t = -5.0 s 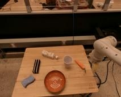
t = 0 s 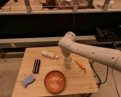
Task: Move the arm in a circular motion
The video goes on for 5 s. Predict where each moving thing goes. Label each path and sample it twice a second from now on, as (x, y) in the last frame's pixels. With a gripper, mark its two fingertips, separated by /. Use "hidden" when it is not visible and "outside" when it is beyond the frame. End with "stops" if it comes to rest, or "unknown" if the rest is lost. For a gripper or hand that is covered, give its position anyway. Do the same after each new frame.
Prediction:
robot's right gripper: (67, 62)/(61, 50) (70, 59)/(64, 48) (67, 59)/(62, 48) (64, 60)/(58, 49) (68, 56)/(63, 45) (76, 59)/(72, 47) (80, 69)/(76, 55) (78, 77)/(73, 62) (64, 74)/(58, 60) (55, 65)/(48, 54) (58, 59)/(52, 48)

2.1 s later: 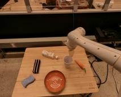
robot's right gripper: (70, 56)/(65, 45) (76, 60)/(73, 48) (80, 71)/(77, 57) (76, 77)/(71, 62) (62, 72)/(55, 59) (55, 64)/(48, 52) (61, 59)/(55, 47) (73, 57)/(69, 46) (86, 61)/(83, 49) (91, 68)/(87, 54) (83, 73)/(77, 59)

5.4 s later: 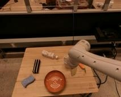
robot's right gripper: (72, 74)/(65, 60) (59, 68)/(51, 56) (58, 58)/(51, 47) (69, 54)/(64, 42) (80, 57)/(76, 45) (77, 73)/(71, 59) (62, 72)/(54, 59) (55, 62)/(47, 51) (61, 57)/(55, 46) (72, 56)/(68, 45) (77, 57)/(72, 46)

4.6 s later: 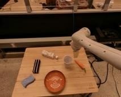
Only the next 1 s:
robot's right gripper: (74, 57)/(70, 45) (76, 58)/(71, 46) (69, 59)/(64, 47)

